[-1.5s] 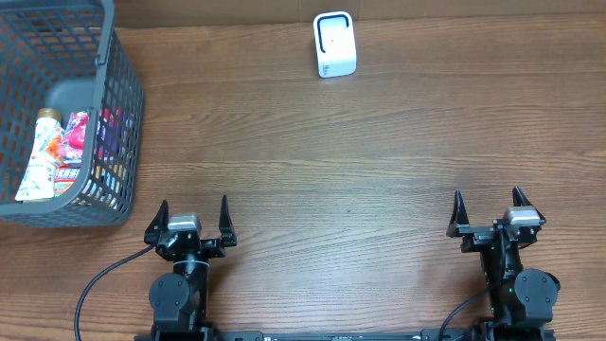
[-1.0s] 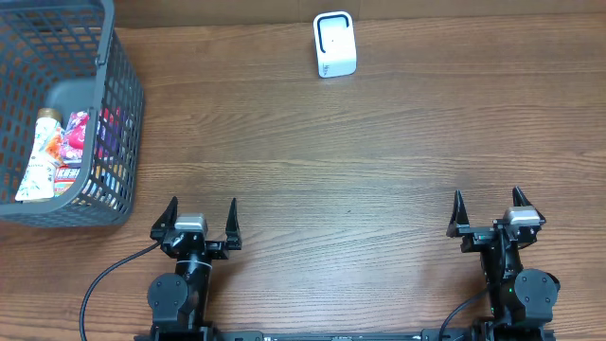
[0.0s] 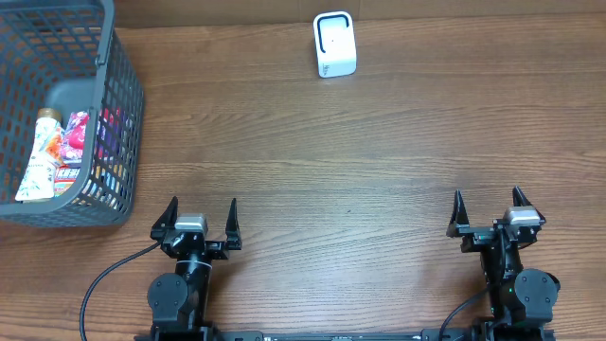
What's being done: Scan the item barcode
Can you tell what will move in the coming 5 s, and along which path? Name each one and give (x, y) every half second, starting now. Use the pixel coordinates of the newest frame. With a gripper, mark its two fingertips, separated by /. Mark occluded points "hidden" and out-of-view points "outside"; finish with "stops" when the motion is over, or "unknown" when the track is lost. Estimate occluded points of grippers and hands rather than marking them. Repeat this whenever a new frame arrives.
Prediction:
robot's left gripper: (179, 199)/(230, 201) (179, 199)/(230, 201) (233, 193)/(266, 221) (187, 194)/(241, 208) (110, 97)/(180, 93) outside outside (20, 139)/(46, 93) (52, 146)/(80, 106) (65, 167)/(92, 130) (87, 161)/(102, 141)

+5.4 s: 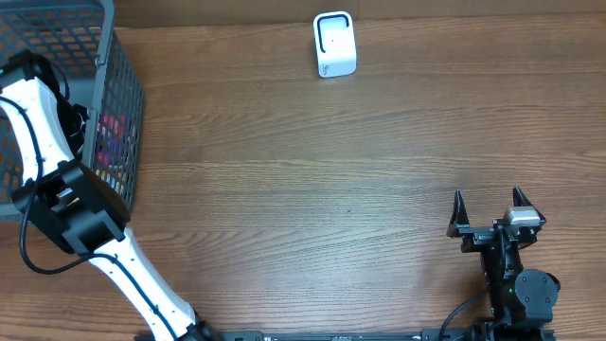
pink and purple Carefree pack: (97, 138) (44, 93) (64, 41) (248, 55) (331, 136) (336, 156) (330, 158) stops
robot's left gripper: (97, 155)/(97, 155) (25, 109)/(25, 108) (19, 48)/(19, 48) (250, 65)/(250, 65) (323, 137)/(331, 136) (278, 113)/(324, 111) (57, 85)/(114, 50) outside/(9, 99) (37, 177)/(66, 138) (62, 203)/(92, 167) (85, 210)/(110, 177)

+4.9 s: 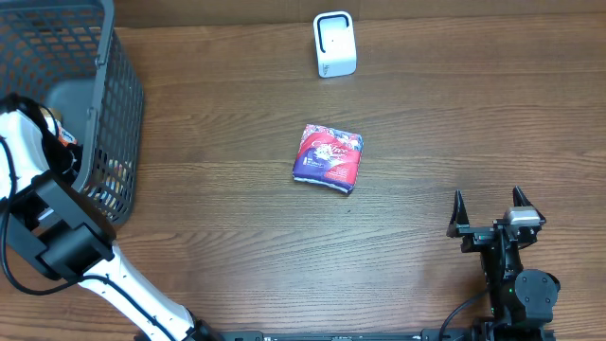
yellow snack bag with blue edges: (80, 178) (74, 175) (55, 156) (44, 130) (32, 103) (112, 156) (211, 239) stops
small orange packet: (62, 140) (63, 135) (67, 117) (71, 118) (75, 120) stops
white tube with gold cap: (43, 155) (44, 147) (49, 124) stops
robot's left gripper: (80, 210)/(106, 177) (102, 197)/(102, 196) (75, 162)/(75, 162) (25, 128)/(25, 128) (18, 115)/(18, 115) (28, 101)/(28, 101) (54, 91)/(55, 91) (122, 120)/(122, 120) (206, 181)/(220, 176) (215, 228)/(215, 228) (223, 230)/(223, 230)

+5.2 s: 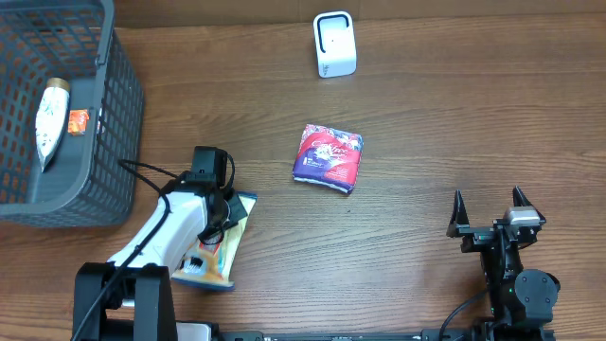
yellow snack bag with blue edges: (216, 239) (227, 211) (227, 211) (227, 211) (230, 197) (233, 180) (235, 173) stops
robot's left gripper: (227, 222)/(227, 222) (254, 169)/(254, 169) (232, 168)/(232, 168) (205, 217)/(205, 216) (222, 228)/(222, 228) (240, 192)/(241, 192) (264, 188)/(264, 188) (212, 93)/(236, 91) outside/(38, 16) outside/(17, 32) (28, 109)/(57, 68)

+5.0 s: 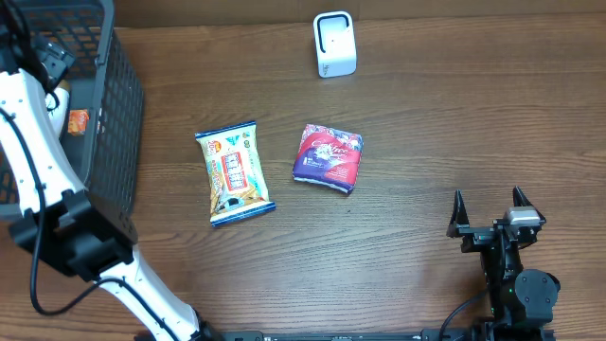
small orange packet: (78, 121) (78, 121) (78, 121) hidden hidden hidden hidden hidden (281, 138) (276, 159) (276, 159)
robot's left gripper: (28, 109)/(57, 68) (56, 128)/(83, 92) (70, 137)/(92, 101) (78, 138)/(98, 103) (91, 133)/(96, 125) (91, 130)/(92, 129) (41, 65)/(42, 63) (243, 89)/(244, 88) (273, 146)/(296, 143) (248, 137)/(293, 129) (64, 100)/(112, 61)

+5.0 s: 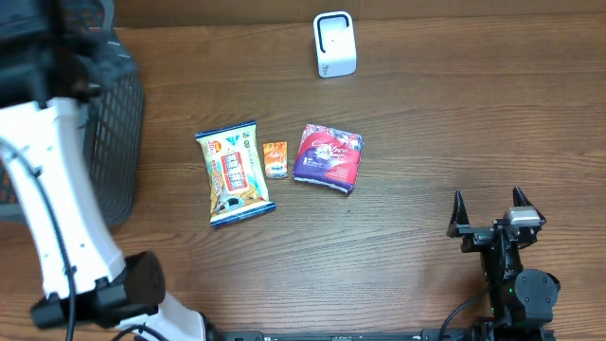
pink and purple Carefree pack: (328, 158) (328, 158) (328, 158) (328, 158) (328, 158) (328, 158) (328, 158) (328, 158) (328, 158) (328, 158) (341, 157)
white tube with gold cap: hidden (51, 122) (51, 122) (51, 122) (54, 122) (61, 119) (47, 97) (68, 43) (158, 74) (263, 128) (298, 153)
robot's left gripper: (64, 100)/(112, 61) outside/(25, 63) (21, 127)/(67, 105) (31, 136)/(75, 118) (32, 147)/(73, 126) (65, 141)/(68, 140) (57, 126)/(58, 125) (63, 36)/(64, 35) (235, 77)/(237, 77) (280, 149)/(282, 149) (294, 172)/(304, 169)

